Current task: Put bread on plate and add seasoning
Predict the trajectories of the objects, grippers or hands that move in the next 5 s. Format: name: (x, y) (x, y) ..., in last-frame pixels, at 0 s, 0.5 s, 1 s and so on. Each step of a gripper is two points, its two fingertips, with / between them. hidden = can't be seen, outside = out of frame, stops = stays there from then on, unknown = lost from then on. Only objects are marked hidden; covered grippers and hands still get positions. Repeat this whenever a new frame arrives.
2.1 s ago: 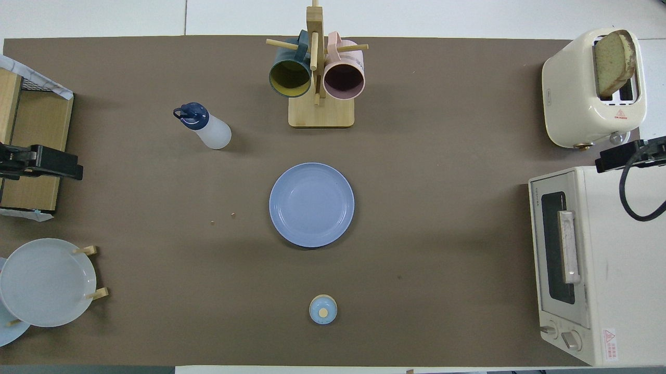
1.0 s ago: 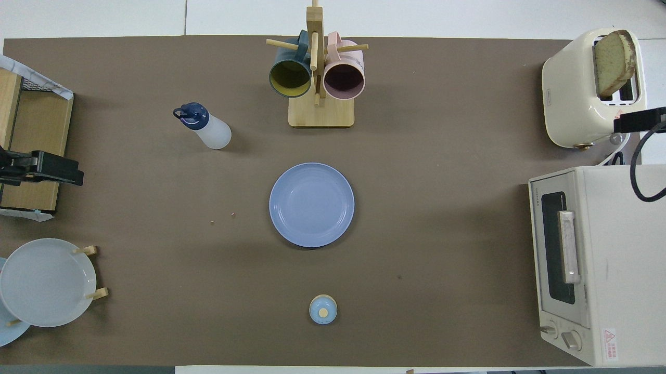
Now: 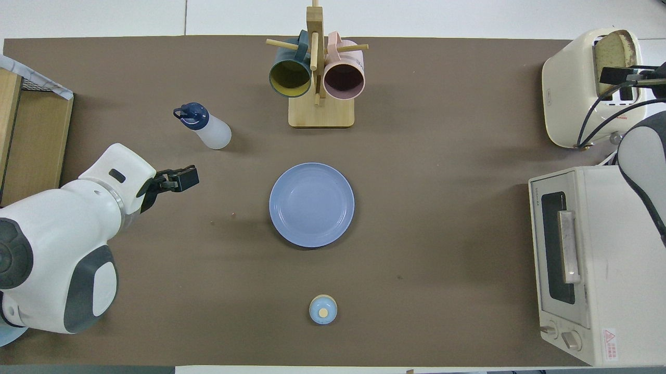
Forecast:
slice of bread: (614, 65) (615, 65) (619, 64) (619, 71) (554, 107) (447, 145) (349, 174) (315, 188) (307, 185) (310, 190) (314, 195)
robot's left gripper: (190, 168)/(148, 172) (217, 178)/(179, 180) (234, 174)/(198, 175) (236, 160)/(201, 162) (229, 146)/(194, 149) (224, 140)/(189, 143) (226, 133)/(192, 137) (223, 126)/(188, 131) (229, 125)/(193, 127) (228, 124)/(194, 125) (222, 121)/(201, 122)
robot's right gripper: (655, 72)/(604, 72) (645, 62)/(605, 64) (632, 62)/(626, 63) (651, 53)/(645, 55) (570, 93)/(564, 95) (451, 139)/(447, 139) (352, 183)/(348, 183) (319, 198)/(315, 198) (313, 195)/(309, 195) (315, 199)/(311, 199) (319, 203)/(316, 204)

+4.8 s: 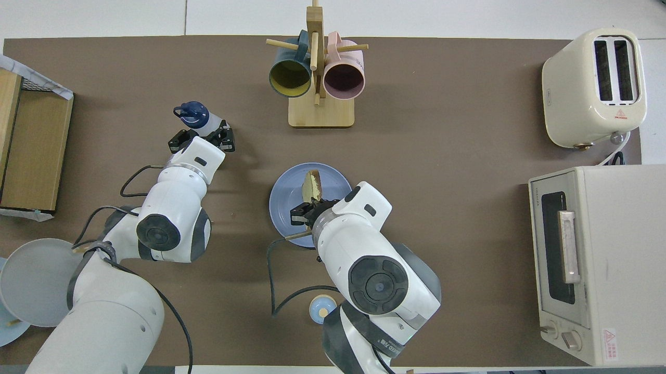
slice of bread: (312, 193) (317, 199) (322, 201) (325, 202) stops
seasoning bottle with blue cap: (205, 125) (198, 121) (190, 104) (180, 89) (164, 91) (147, 104) (132, 141) (143, 166) (163, 189) (181, 215) (183, 240)
robot's left gripper: (223, 121)/(201, 122) (216, 117)/(195, 118) (206, 102)/(187, 103) (195, 92)/(175, 89) (186, 98)/(166, 92) (160, 121)/(140, 110) (146, 163)/(130, 146) (154, 190)/(143, 169) (166, 209)/(160, 186) (179, 234)/(177, 210) (183, 258)/(182, 232)
robot's right gripper: (317, 201)/(314, 202) (326, 207)/(323, 207) (349, 201)/(327, 202) (349, 205)/(324, 202) (351, 207)/(326, 203) (358, 211)/(328, 205) (356, 205)/(317, 196) (378, 187)/(336, 181) (442, 156)/(395, 153) (422, 183)/(375, 169) (333, 210)/(289, 199)

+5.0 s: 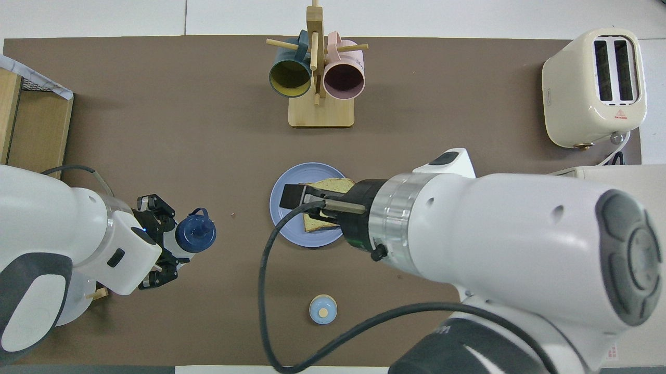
robot's right gripper: (334, 210)/(290, 198) (268, 244)/(232, 242) (244, 240)/(217, 239) (230, 225)/(207, 224) (229, 222)/(206, 220) (228, 222)/(208, 220) (229, 222)/(209, 220) (228, 222)/(211, 221) (228, 224)/(212, 223) (223, 223)/(218, 222) (227, 219)/(225, 218)

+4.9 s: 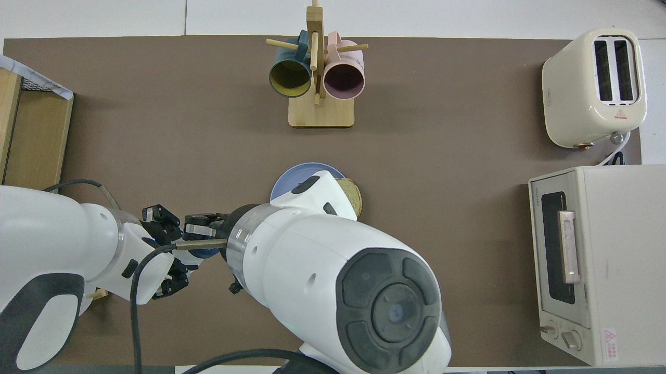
seasoning bottle with blue cap: (191, 248) (193, 246) (194, 245) (198, 243) (216, 238) (236, 235) (251, 229) (263, 218) (266, 207) (267, 199) (268, 200)
robot's left gripper: (192, 265)/(188, 240) (193, 264)/(189, 239) (192, 265)/(188, 240) (193, 262)/(188, 237) (204, 253)/(198, 228) (220, 244)/(216, 219) (235, 242)/(232, 218) (242, 226)/(241, 202) (241, 211)/(244, 189) (244, 202)/(251, 181) (245, 203)/(254, 182)
robot's right gripper: (224, 221)/(221, 221) (245, 199)/(243, 198) (336, 184)/(298, 177) (561, 157)/(507, 152) (639, 174)/(579, 170) (635, 172)/(576, 169) (647, 171)/(589, 168) (661, 172)/(602, 170) (660, 173)/(600, 173) stops

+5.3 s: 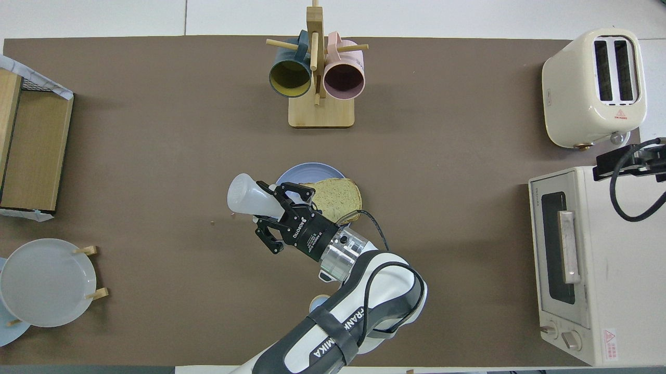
seasoning bottle with blue cap: (267, 202) (244, 178) (245, 177) (302, 223) (251, 177) (238, 165) (281, 194) (271, 190) (249, 179) (225, 169) (192, 160)
robot's left gripper: (246, 203)/(256, 183) (221, 178)/(230, 157) (221, 174)/(231, 154) (287, 225)/(301, 206) (233, 181)/(242, 160) (209, 159)/(217, 138) (274, 203)/(286, 184) (240, 184)/(249, 164) (218, 174)/(225, 153) (205, 176)/(208, 154) (174, 170)/(168, 145)

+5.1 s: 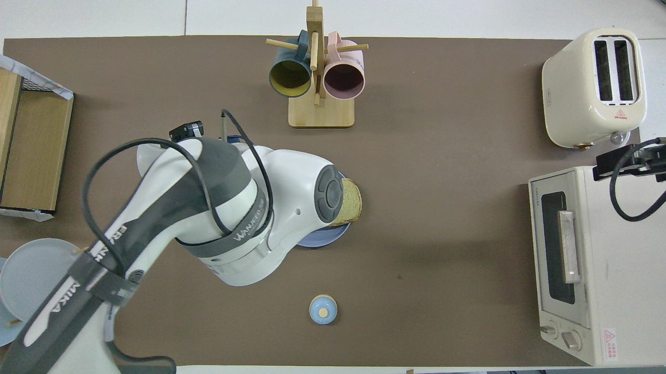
seasoning bottle with blue cap: (187, 159) (190, 137) (179, 126) (164, 119) (164, 110) (166, 112) (174, 122) (183, 130) (190, 135) (193, 139) (195, 140)
robot's left gripper: (171, 170)/(164, 145) (175, 162)/(160, 141) (175, 146)/(154, 130) (174, 137)/(151, 127) (181, 122)/(158, 118) (188, 118)/(166, 117) (195, 123)/(176, 123) (204, 130)/(185, 128) (209, 137)/(190, 134) (210, 140)/(192, 137) (211, 142)/(195, 139)

